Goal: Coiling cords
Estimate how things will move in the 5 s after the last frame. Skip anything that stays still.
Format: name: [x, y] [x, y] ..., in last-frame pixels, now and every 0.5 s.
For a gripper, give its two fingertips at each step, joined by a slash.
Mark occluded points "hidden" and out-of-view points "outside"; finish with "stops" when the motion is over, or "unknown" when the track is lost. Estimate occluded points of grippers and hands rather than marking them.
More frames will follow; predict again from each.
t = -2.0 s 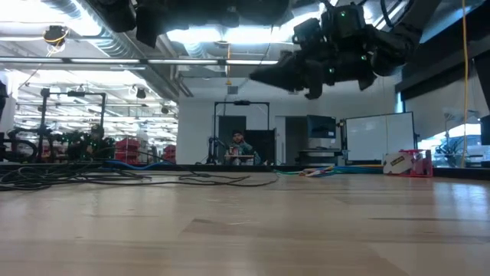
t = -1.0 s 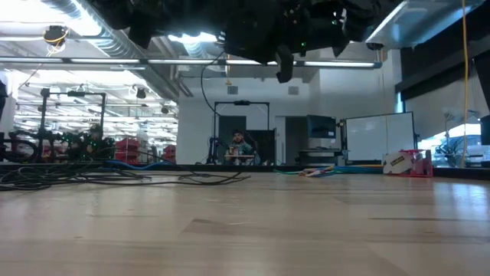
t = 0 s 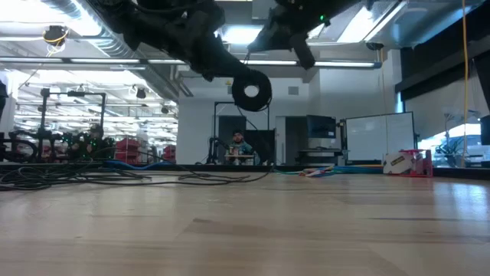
black spool: [252, 90] [249, 74] [248, 56] [247, 41] [247, 42] [248, 30] [251, 0] [252, 1] [253, 3] [253, 5] [254, 7]
robot's left gripper: [249, 75]/[249, 75] [246, 59]/[246, 59] [254, 24]/[254, 24] [255, 18]/[255, 18] [255, 21]/[255, 21] outside outside outside outside stops
robot's right gripper: [249, 51]/[249, 51] [286, 86]/[286, 86] [273, 96]/[273, 96] [267, 86]/[267, 86] [274, 83]/[273, 82] [280, 81]/[277, 81] [279, 83]/[276, 84] [301, 48]/[300, 49] [291, 56]/[289, 57] [276, 54]/[275, 54] outside

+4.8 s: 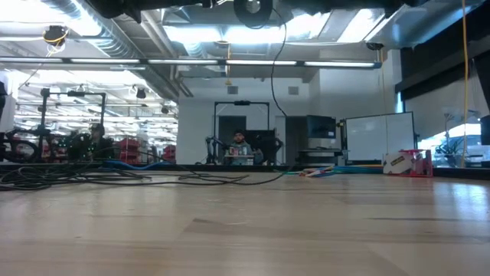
long black cord: [169, 156] [169, 156] [169, 156] [166, 154] [164, 152] [162, 150] [159, 148] [160, 150] [160, 150] [159, 150] [155, 150]
robot's left gripper: outside outside outside outside outside outside [259, 19]/[263, 17] [286, 42]/[292, 39] [286, 54]/[291, 53] [278, 60]/[279, 60] [250, 57]/[250, 58]
robot's right gripper: outside outside/[264, 1] [259, 5]/[258, 7] [259, 3]/[258, 4] [258, 1]/[258, 1] outside outside outside outside outside outside

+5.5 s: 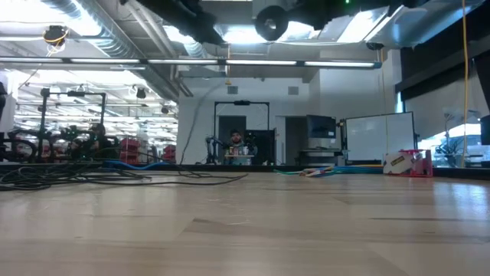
black spool: [272, 23] [268, 43] [258, 49] [255, 43] [254, 33] [259, 22] stops
robot's left gripper: [223, 42]/[223, 42] [225, 19]/[225, 19] [249, 17]/[250, 17] [276, 44]/[276, 44] [272, 65]/[273, 65] [262, 85]/[263, 86] [262, 89]/[264, 90] [260, 90]/[261, 90] [254, 87]/[257, 89] [254, 90]/[255, 90] [249, 91]/[249, 91]
robot's right gripper: [280, 18]/[280, 18] [276, 38]/[276, 38] [265, 43]/[265, 43] [265, 39]/[265, 39] [262, 31]/[263, 30] [271, 14]/[271, 14] [271, 14]/[272, 14] [272, 15]/[272, 15] [272, 15]/[272, 15] [272, 14]/[272, 14] [270, 11]/[271, 11]

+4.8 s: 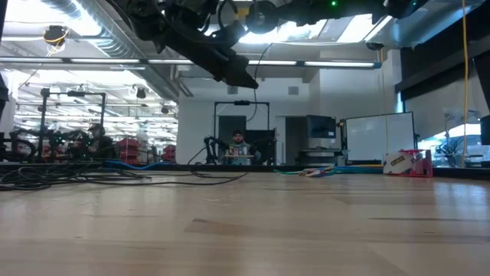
black spool: [262, 18] [261, 21] [262, 41] [264, 51] [258, 46] [253, 41] [256, 29] [258, 27] [258, 34] stops
robot's left gripper: [255, 86]/[256, 86] [237, 93]/[237, 93] [223, 59]/[224, 59] [231, 32]/[231, 32] [256, 22]/[256, 22] [274, 53]/[275, 53] [262, 79]/[262, 79] [258, 86]/[258, 86] [234, 69]/[234, 69] [228, 67]/[229, 67] [231, 63]/[236, 66]
robot's right gripper: [271, 13]/[272, 13] [270, 15]/[270, 15] [271, 34]/[271, 34] [272, 45]/[272, 45] [265, 41]/[265, 41] [262, 36]/[262, 36] [266, 20]/[266, 20] [267, 16]/[267, 16] [266, 28]/[266, 28] [267, 31]/[267, 31] [267, 32]/[267, 31]

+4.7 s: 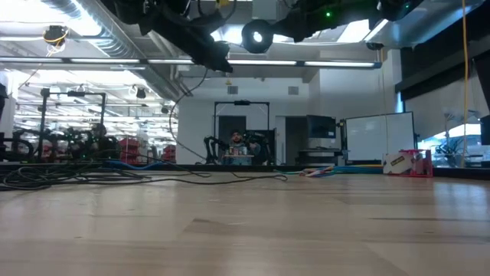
robot's left gripper: [230, 70]/[231, 71] [232, 52]/[237, 56] [223, 48]/[226, 56] [239, 28]/[242, 34] [241, 27]/[244, 33] [230, 31]/[234, 38] [233, 49]/[237, 53] [232, 69]/[236, 73] [237, 72]/[240, 75] [237, 75]/[238, 75] [235, 77]/[236, 78]

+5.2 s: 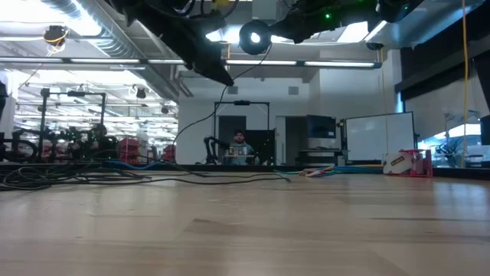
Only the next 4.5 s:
black spool: [255, 37] [255, 37] [255, 37] [254, 37] [254, 37] [258, 49] [259, 53] [254, 57] [250, 52] [247, 46]
robot's left gripper: [229, 81]/[232, 83] [222, 98]/[226, 100] [227, 95]/[230, 97] [228, 98]/[229, 98] [224, 111]/[225, 111] [208, 78]/[208, 78] [218, 40]/[218, 40] [243, 23]/[243, 23] [267, 42]/[268, 42] [266, 75]/[266, 75]
robot's right gripper: [264, 32]/[265, 32] [264, 32]/[265, 32] [264, 32]/[265, 32] [264, 32]/[265, 32] [263, 30]/[263, 30] [267, 44]/[267, 44] [267, 46]/[267, 45] [264, 49]/[264, 49] [259, 46]/[259, 46] [256, 39]/[257, 39]

